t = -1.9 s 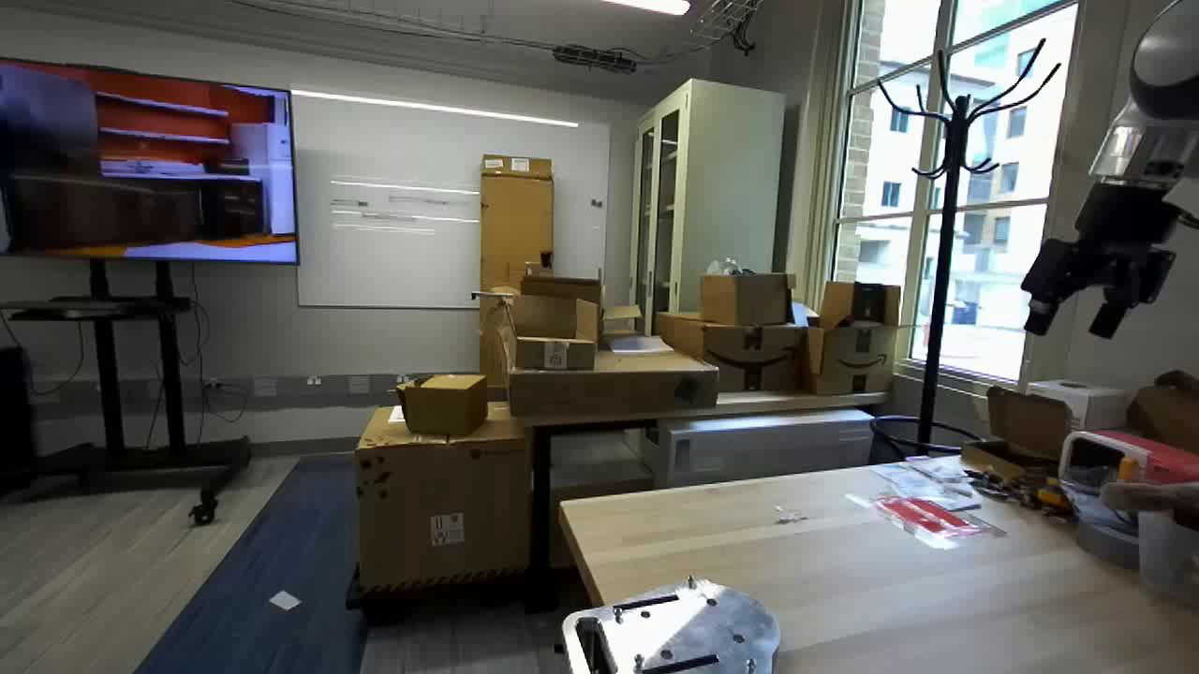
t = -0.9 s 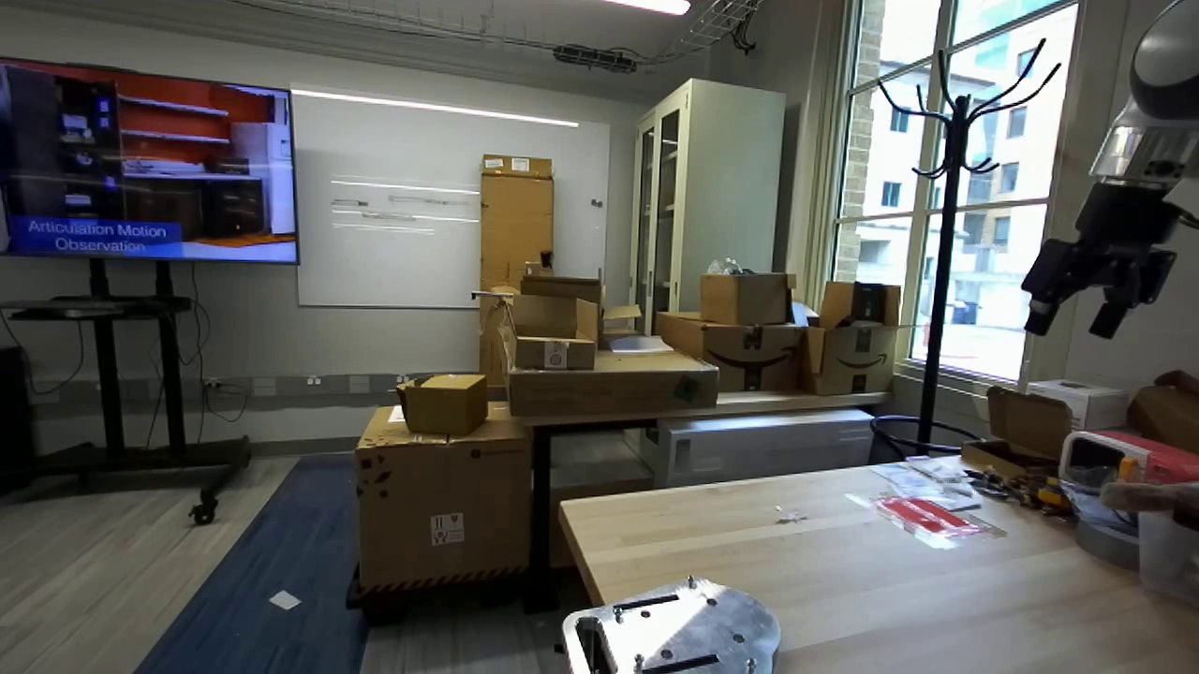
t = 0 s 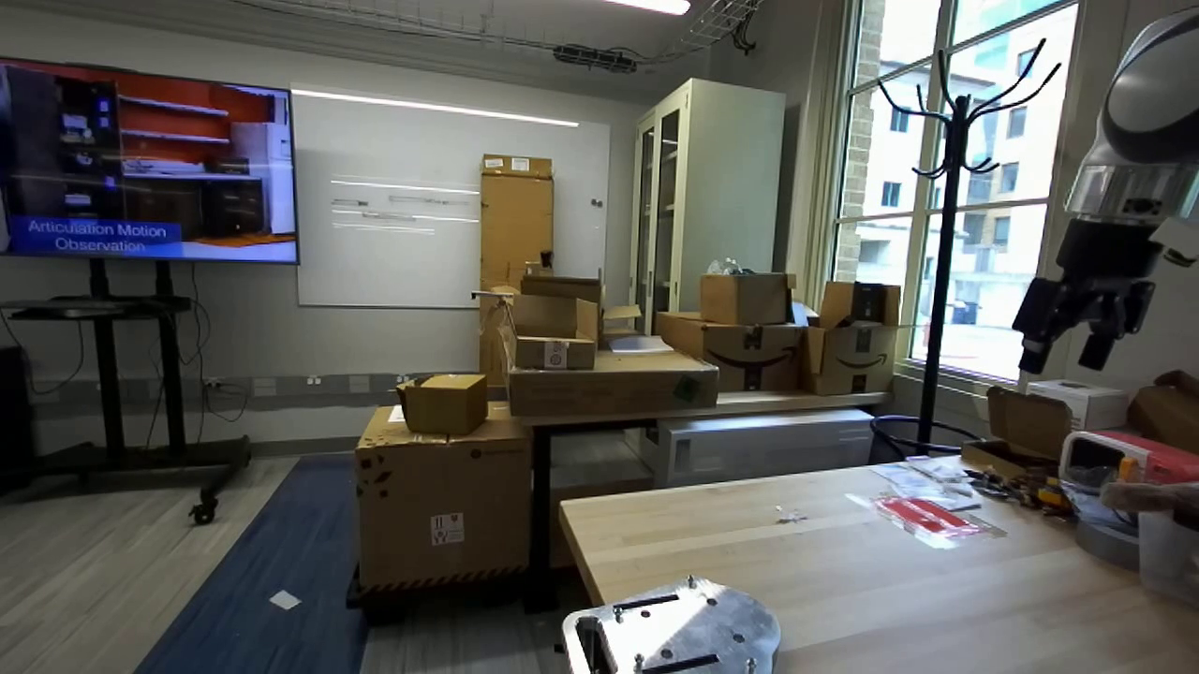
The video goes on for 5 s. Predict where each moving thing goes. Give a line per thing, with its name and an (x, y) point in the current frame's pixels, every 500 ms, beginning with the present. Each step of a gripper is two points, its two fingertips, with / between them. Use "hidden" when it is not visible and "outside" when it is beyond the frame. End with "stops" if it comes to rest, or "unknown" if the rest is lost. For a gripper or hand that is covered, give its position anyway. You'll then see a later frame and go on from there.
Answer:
gripper: (1085, 366)/(1033, 372) (1050, 401)/(1007, 419) (995, 460)/(958, 481) (953, 490)/(917, 509) (977, 545)/(939, 562) (986, 579)/(947, 595) (971, 582)/(941, 594) (964, 595)/(958, 598) (963, 534)/(963, 534) (987, 436)/(987, 436) (974, 397)/(974, 397)

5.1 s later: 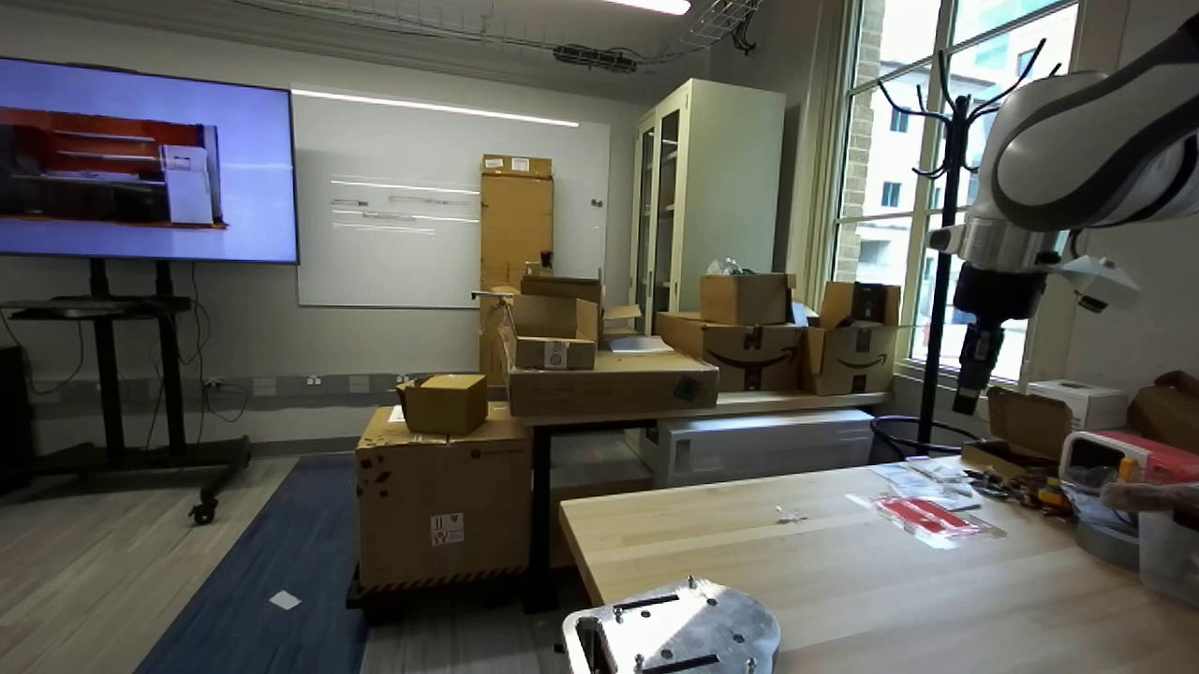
gripper: (962, 411)/(962, 411) (943, 491)/(943, 491) (913, 565)/(913, 565) (883, 647)/(883, 648) (866, 659)/(866, 661) (856, 639)/(863, 667) (856, 620)/(869, 665) (852, 544)/(861, 586) (899, 440)/(892, 472) (1007, 404)/(982, 423) (1051, 426)/(1019, 444)

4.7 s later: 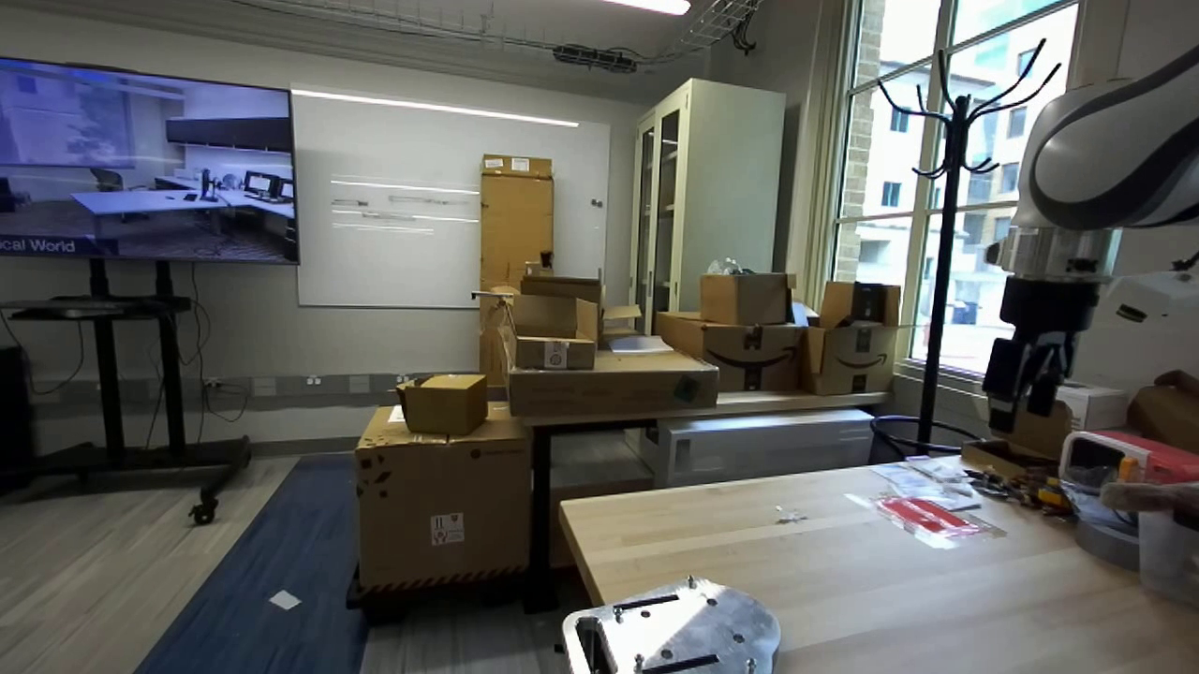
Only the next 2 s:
gripper: (1034, 413)/(1003, 430) (1068, 430)/(1035, 447) (1086, 427)/(1047, 443) stops

